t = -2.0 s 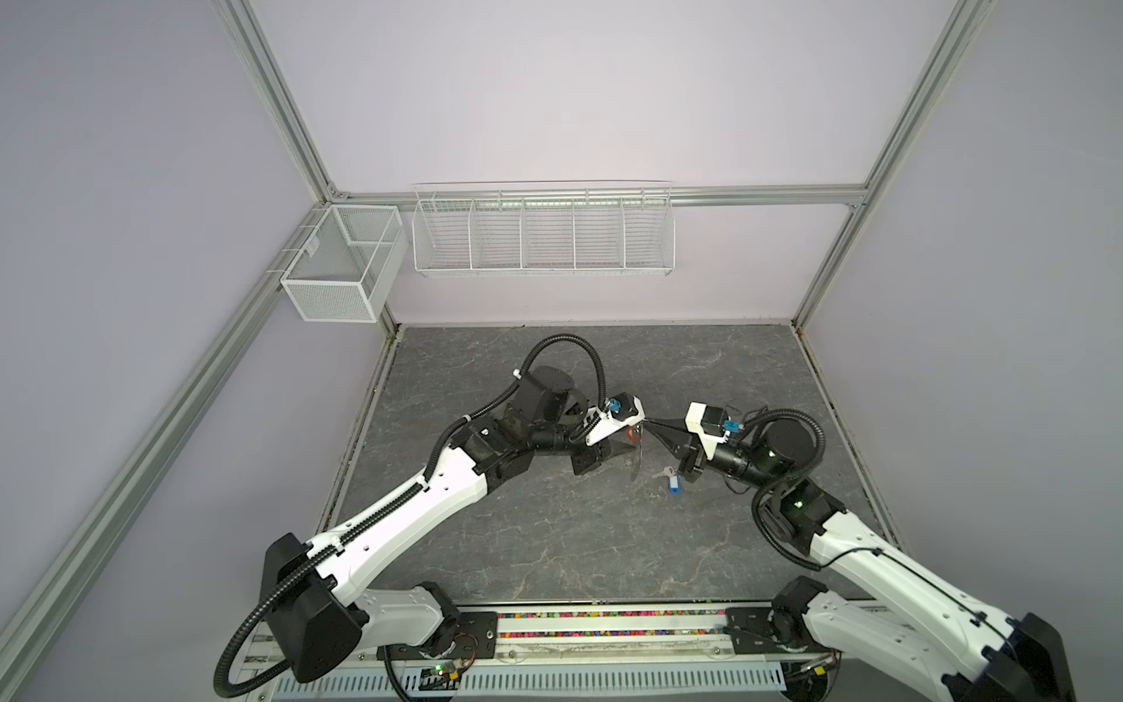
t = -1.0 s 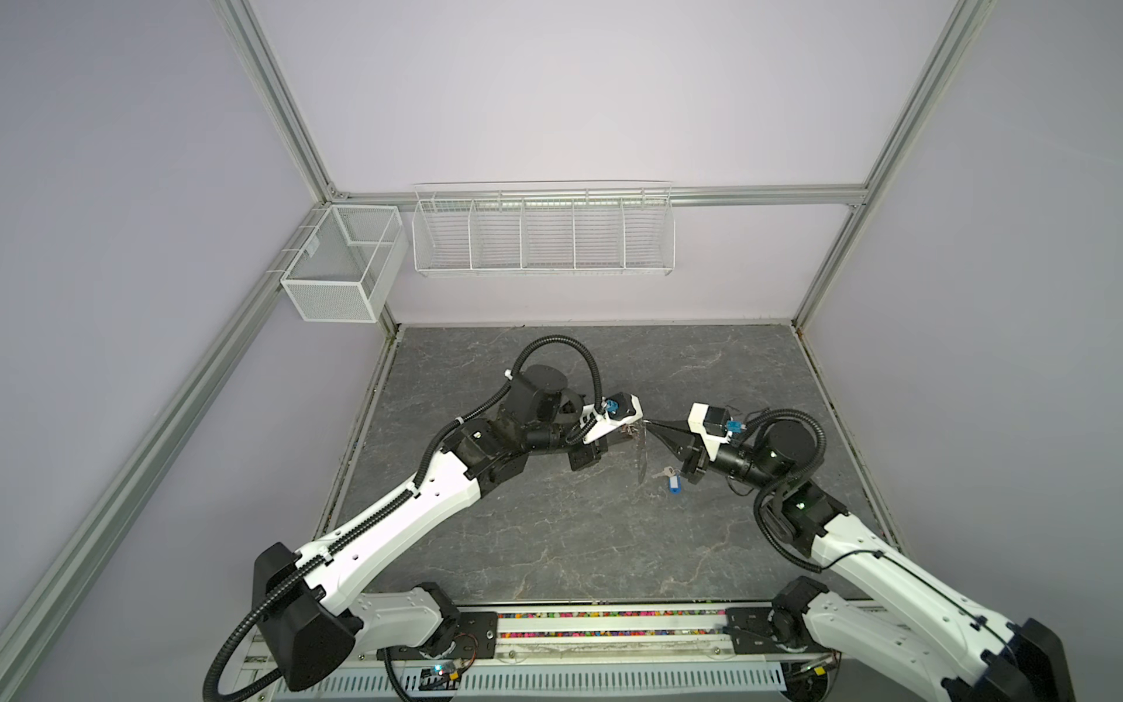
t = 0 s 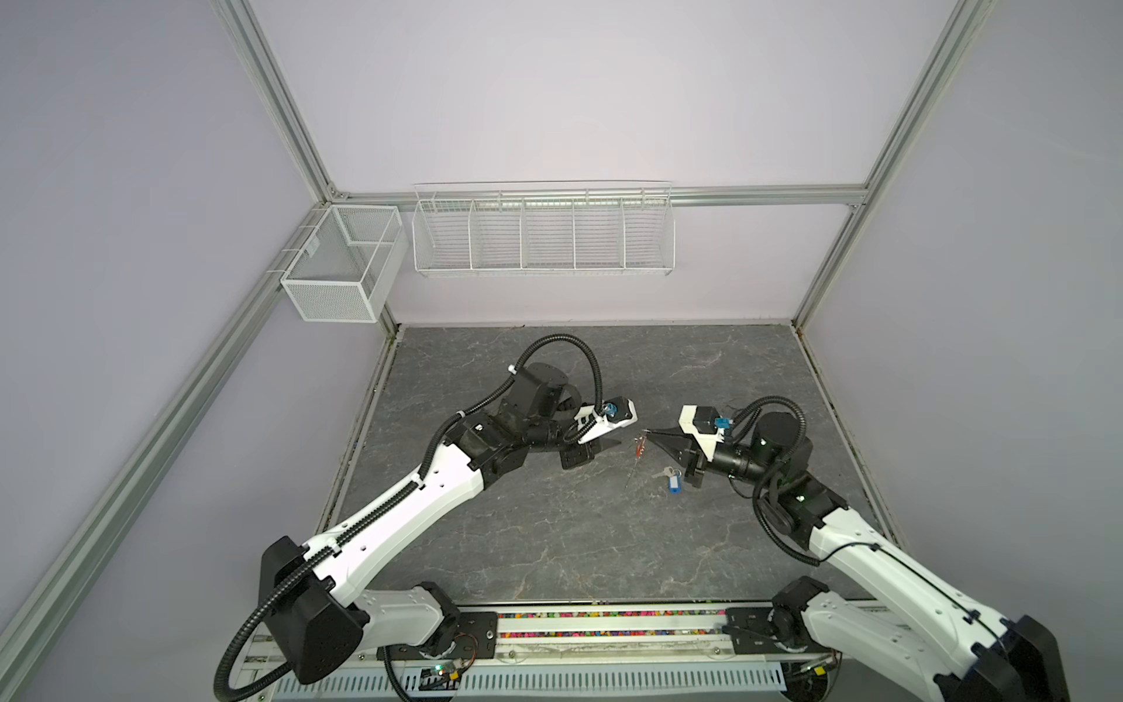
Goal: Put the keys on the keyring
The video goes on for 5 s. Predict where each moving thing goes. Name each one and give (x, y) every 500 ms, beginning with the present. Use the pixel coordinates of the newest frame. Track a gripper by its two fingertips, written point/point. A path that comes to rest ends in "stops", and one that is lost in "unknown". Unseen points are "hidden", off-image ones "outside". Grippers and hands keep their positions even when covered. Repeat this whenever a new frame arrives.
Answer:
metal keyring plate: (640, 463) (640, 467) (644, 465) (634, 465) (631, 463) (661, 430) (649, 434) (624, 444) (608, 451) stops
key with red tag: (642, 446) (642, 448) (642, 442) (640, 437) hidden hidden hidden hidden (563, 474) stops
left gripper: (623, 430)/(621, 442) (637, 446)/(637, 456) (640, 441)/(644, 453) (637, 435)/(638, 443) (639, 431)/(638, 436) (661, 408)/(658, 414) (627, 429)/(623, 435) (595, 458)/(590, 463) (573, 468)/(565, 474) (599, 408)/(589, 419) (631, 404)/(622, 415)
right gripper: (644, 430)/(646, 435) (644, 435)/(646, 439) (642, 433)/(644, 437) (642, 433)/(644, 438) (658, 422)/(654, 432) (691, 411)/(695, 434) (700, 422)/(709, 454) (693, 423)/(699, 457) (683, 422)/(690, 453) (675, 404)/(682, 433) (672, 397)/(681, 421)

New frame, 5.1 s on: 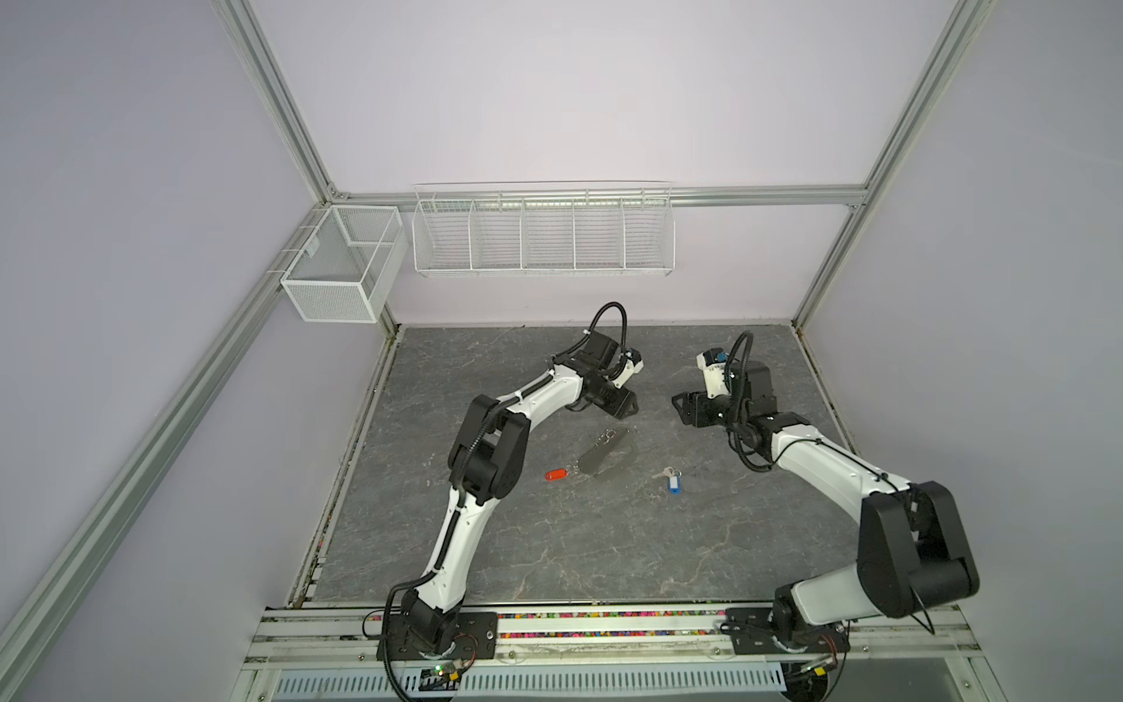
metal keyring plate: (605, 453) (605, 453) (605, 454) (605, 456) (610, 455) (624, 450) (633, 448) (634, 450) stops
key with red tag: (560, 472) (560, 472) (560, 472) (560, 472) (563, 471) (579, 466) (607, 462) (627, 464) (640, 468) stops
left gripper: (637, 407)/(628, 418) (636, 417)/(625, 426) (636, 426)/(621, 435) (634, 432)/(622, 440) (638, 429)/(633, 433) (644, 422)/(641, 425) (642, 424)/(638, 428) (640, 428)/(637, 432) stops
right gripper: (672, 397)/(681, 419) (670, 409)/(679, 432) (668, 421)/(678, 444) (668, 429)/(679, 452) (671, 432)/(683, 456) (672, 430)/(676, 452) (667, 426)/(656, 443) (658, 429)/(651, 446) (654, 427)/(650, 441) (650, 428)/(648, 439) (645, 432)/(645, 439)

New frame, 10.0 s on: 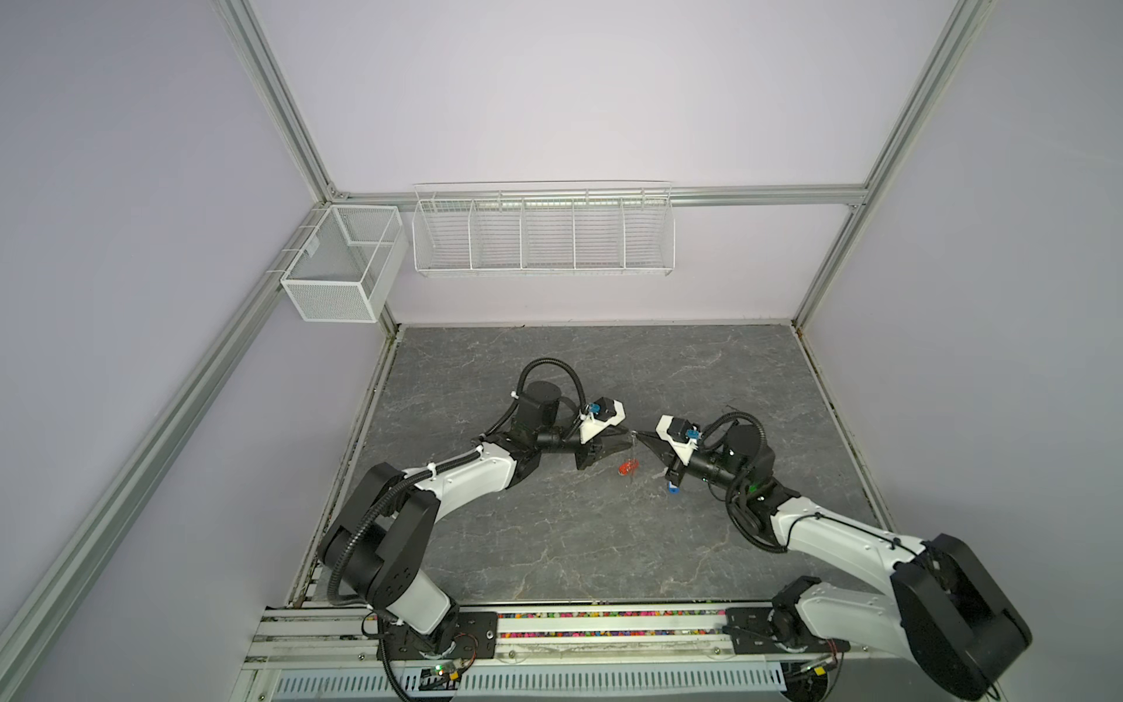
key with red tag: (626, 467) (625, 465) (620, 467) (622, 472) (628, 468) (633, 470) (632, 472) (633, 476) (635, 487) (634, 497) (634, 502)

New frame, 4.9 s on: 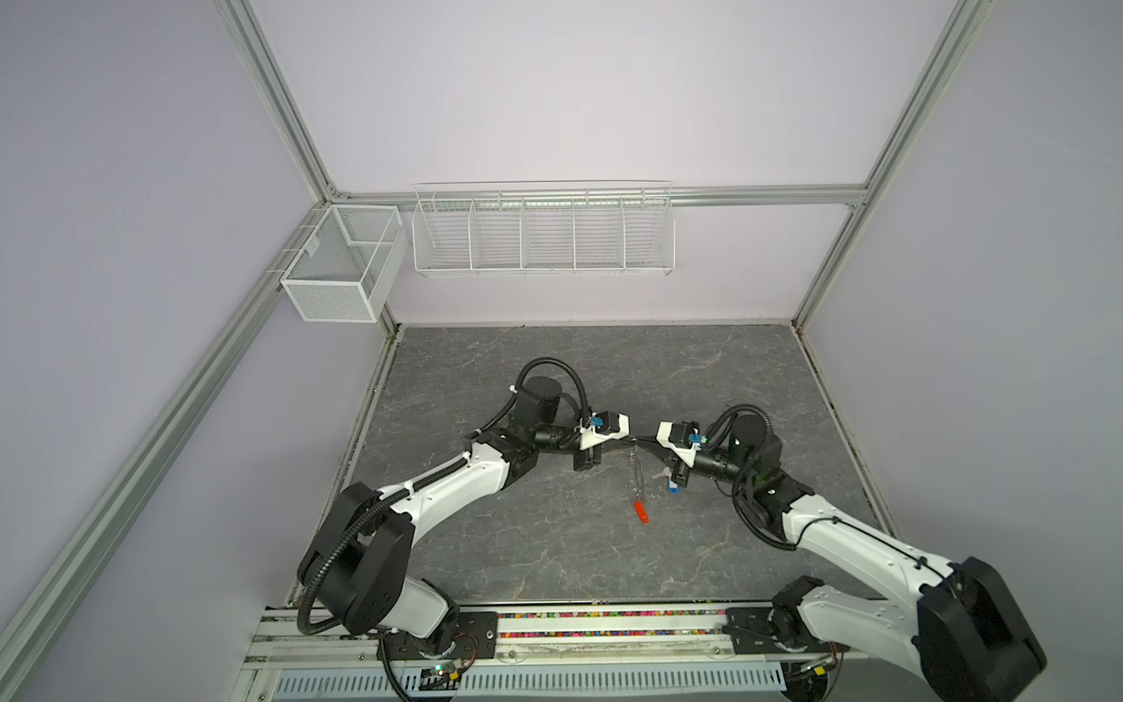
key with red tag: (640, 509) (609, 474) (609, 486) (612, 491) (614, 495) stops
key with blue tag: (672, 481) (672, 481) (672, 481) (672, 481) (672, 481) (671, 481) (670, 481) (666, 477) (666, 457) (651, 464) (648, 463)
left gripper: (635, 439)/(633, 442) (625, 446)/(623, 449) (621, 458)/(619, 462) (623, 462)/(621, 465) stops
right gripper: (635, 437)/(637, 442) (670, 416)/(653, 437) (677, 455)/(683, 477) (676, 461)/(681, 480) (676, 467)/(679, 483) (674, 468)/(678, 481) (674, 469)/(676, 478) (674, 470)/(676, 476) (665, 451)/(667, 456) (655, 456)/(657, 459) (650, 457)/(652, 460)

